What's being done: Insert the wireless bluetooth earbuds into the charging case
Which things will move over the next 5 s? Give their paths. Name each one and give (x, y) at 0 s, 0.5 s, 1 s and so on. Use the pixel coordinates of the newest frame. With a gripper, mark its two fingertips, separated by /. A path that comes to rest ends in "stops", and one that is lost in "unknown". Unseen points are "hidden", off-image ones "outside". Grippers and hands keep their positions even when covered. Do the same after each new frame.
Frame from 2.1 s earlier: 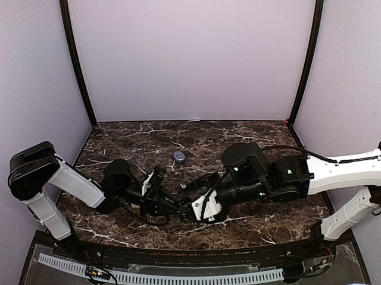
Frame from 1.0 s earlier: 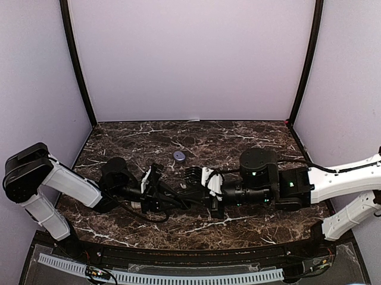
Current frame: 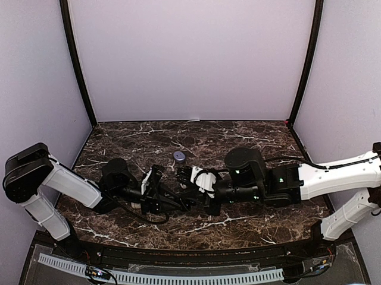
black charging case: (186, 201) (187, 198) (187, 194) (187, 192) (188, 191) (189, 191) (189, 191) (189, 192) (189, 196) (190, 199) (186, 198)
robot's left gripper: (182, 201)/(180, 206) (182, 201)/(180, 206) (182, 194)/(181, 199) (183, 192)/(183, 198) (183, 192)/(184, 198) (183, 191)/(184, 197) (184, 192)/(184, 198) (184, 192)/(184, 198) (185, 197)/(184, 203) (186, 200)/(186, 205) (187, 203)/(185, 208)
robot's right gripper: (181, 196)/(181, 195) (183, 199)/(183, 199) (193, 193)/(196, 188) (191, 193)/(195, 190) (188, 192)/(193, 190) (185, 191)/(191, 189) (185, 190)/(190, 188) (185, 191)/(189, 190) (187, 195)/(190, 193) (189, 197)/(192, 195) (191, 204)/(194, 198)

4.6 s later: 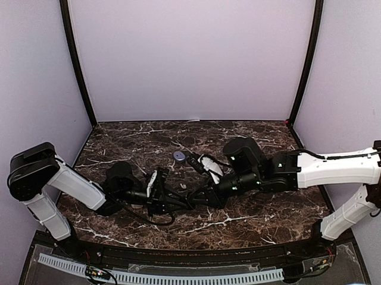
black charging case: (190, 200) (185, 197) (179, 194) (169, 185) (141, 150) (122, 146) (108, 136) (106, 137) (106, 137) (110, 140) (114, 142)
black earbud: hidden hidden hidden (170, 186) (142, 150) hidden hidden hidden hidden hidden hidden
robot's left gripper: (187, 201)/(186, 206) (187, 204)/(185, 209) (187, 204)/(185, 210) (162, 187)/(161, 191) (136, 152)/(137, 154) (114, 145)/(117, 144) (104, 141)/(108, 140) (103, 140)/(106, 140) (103, 140)/(106, 140) (107, 142)/(110, 142) (112, 145)/(115, 145)
robot's right gripper: (190, 199)/(192, 195) (191, 206)/(193, 198) (189, 211)/(192, 195) (199, 181)/(206, 170) (182, 191)/(190, 184) (152, 186)/(163, 178) (142, 179)/(154, 171) (145, 176)/(154, 171) (146, 175)/(152, 171) (155, 177)/(159, 174) (148, 171)/(159, 161)

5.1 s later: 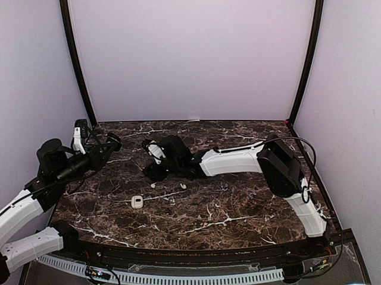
black charging case: (114, 141) (111, 141) (110, 140) (109, 140) (108, 140) (108, 140) (112, 141) (121, 145) (135, 151) (140, 153) (139, 150)
black earbud: hidden hidden hidden hidden hidden hidden hidden hidden (202, 202) (209, 205) (211, 205)
robot's left gripper: (111, 144)/(114, 144) (108, 144)/(111, 144) (108, 144)/(111, 144) (106, 142)/(109, 143) (106, 142)/(109, 143) (106, 143)/(109, 143) (106, 143)/(110, 143) (116, 148)/(119, 149) (135, 156)/(137, 157) (137, 157)/(140, 158) (136, 154)/(138, 155)
robot's right gripper: (144, 173)/(156, 161) (140, 183)/(154, 171) (142, 182)/(154, 171) (145, 181)/(151, 175) (145, 181)/(151, 174) (145, 179)/(149, 174) (148, 180)/(150, 178) (160, 177)/(162, 174) (207, 206)/(209, 204) (207, 207)/(213, 200) (211, 212)/(223, 197)

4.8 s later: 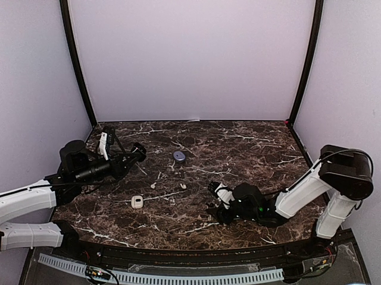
black charging case: (139, 151) (139, 148) (140, 148) (140, 150) (140, 150) (140, 151) (149, 158) (161, 170) (170, 179) (178, 184) (180, 187)
black earbud: (140, 151) (140, 147) (141, 147) (142, 149) (141, 149) (141, 150) (150, 158) (163, 171) (171, 180) (180, 186) (183, 189)
black earbud: (211, 205) (211, 205) (211, 205) (211, 205) (210, 205) (209, 205) (210, 204) (211, 202) (207, 200) (204, 202) (203, 201)
robot's left gripper: (136, 154)/(139, 155) (135, 149)/(137, 151) (137, 150)/(139, 152) (137, 153)/(139, 155) (137, 153)/(139, 155) (137, 153)/(139, 155) (141, 156)/(143, 158) (155, 171)/(156, 174) (164, 181)/(163, 185) (172, 186)/(170, 190) (174, 188)/(173, 192)
robot's right gripper: (207, 210)/(217, 197) (216, 216)/(227, 201) (211, 213)/(219, 203) (209, 211)/(216, 201) (207, 209)/(211, 202) (208, 208)/(211, 204) (211, 207)/(213, 204) (214, 203)/(216, 200) (211, 202)/(212, 198) (209, 205)/(209, 201) (207, 202)/(207, 198)

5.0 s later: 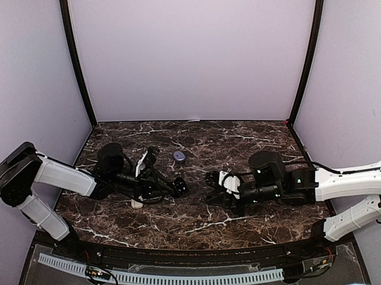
black charging case: (180, 187) (180, 190) (179, 193) (178, 194) (178, 194) (177, 195) (179, 191) (174, 199) (174, 197) (176, 196) (178, 198)
black earbud: (183, 189) (182, 192) (182, 194) hidden hidden hidden (180, 194) (174, 202) (175, 201) (177, 201) (180, 202)
black earbud: (203, 201) (197, 201) (194, 202) hidden hidden hidden (190, 198) (194, 208) (193, 207) (190, 206) (188, 204)
robot's left gripper: (174, 188)/(172, 191) (175, 190)/(173, 193) (175, 193)/(172, 196) (175, 194)/(173, 197) (175, 194)/(173, 197) (176, 196)/(174, 199) (174, 192)/(172, 196) (169, 198)/(166, 204) (170, 194)/(167, 201) (172, 194)/(170, 202) (174, 197)/(173, 204)
robot's right gripper: (207, 202)/(207, 198) (202, 204)/(202, 200) (196, 203)/(196, 198) (190, 205)/(190, 200) (189, 204)/(189, 199) (187, 202)/(187, 197) (196, 201)/(196, 196) (199, 211)/(199, 207) (195, 209)/(196, 207) (198, 208)/(199, 207) (193, 204)/(195, 204)

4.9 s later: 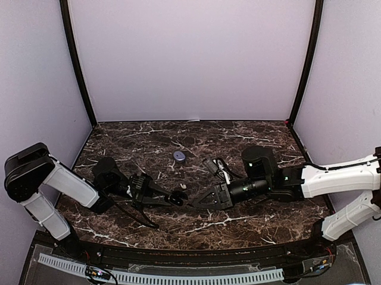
black charging case: (178, 198) (180, 198) (182, 199) (183, 199) stops
black earbud: (179, 202) (181, 202) (183, 202) (184, 203) (185, 203) (186, 203) (187, 202) stops
black earbud: (188, 204) (188, 204) (188, 203) (188, 203) (189, 202) (190, 201) (190, 200) (187, 198) (184, 196) stops
robot's left gripper: (174, 196)/(172, 203) (176, 198)/(174, 205) (177, 198)/(176, 205) (178, 198)/(177, 205) (181, 201)/(179, 208) (181, 199)/(179, 206) (182, 198)/(180, 205) (182, 197)/(180, 204) stops
robot's right gripper: (195, 204)/(196, 204) (191, 203)/(192, 203) (192, 203)/(193, 202) (191, 202)/(192, 201) (192, 203)/(194, 203) (192, 201)/(193, 201) (192, 200)/(196, 201) (194, 198)/(200, 197) (207, 197)/(213, 189) (218, 209)/(217, 189) (211, 211)/(207, 193)

